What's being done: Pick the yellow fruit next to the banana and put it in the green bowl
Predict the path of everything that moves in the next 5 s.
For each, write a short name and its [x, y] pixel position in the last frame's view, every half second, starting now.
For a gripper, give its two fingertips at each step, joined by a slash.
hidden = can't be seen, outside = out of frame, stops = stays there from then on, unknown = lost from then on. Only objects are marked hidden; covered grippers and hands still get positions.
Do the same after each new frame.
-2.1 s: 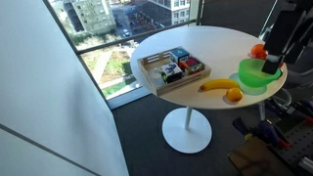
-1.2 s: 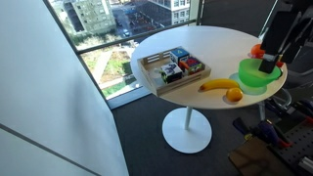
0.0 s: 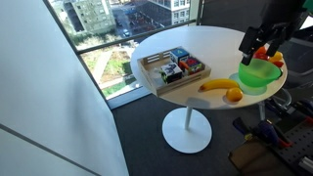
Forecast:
gripper: [269, 56]/[246, 64] [262, 59]/[240, 67] [254, 64]/[233, 71] [254, 66]/[233, 73] [255, 71]/[234, 78] [250, 77]/[230, 83] [248, 83]/[229, 89] [245, 87]/[227, 93] [243, 91]/[225, 96] [239, 93]/[227, 97] [239, 90]/[226, 94]

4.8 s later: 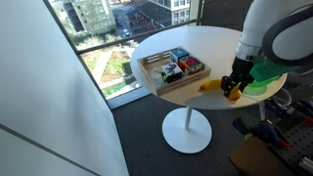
round yellow fruit: [233, 93] [236, 86] [240, 79] [248, 68] [257, 60] [261, 62] [259, 65] [256, 67] [255, 72] [256, 76] [258, 79]
gripper: [239, 92]/[226, 96] [240, 87]/[227, 92] [245, 79]/[231, 83] [254, 67]/[239, 70] [266, 59]/[249, 61] [272, 61]/[255, 62] [267, 67]/[251, 67] [263, 67]/[248, 68] [261, 70]/[246, 71] [264, 69]/[243, 71] [264, 67]/[243, 69]

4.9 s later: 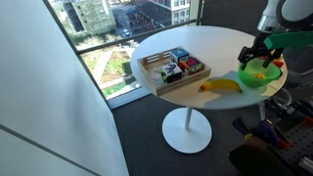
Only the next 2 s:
gripper: [263, 68]/[243, 70] [268, 63]/[246, 66] [276, 57]/[253, 61] [290, 51]/[267, 57] [309, 47]/[284, 54]

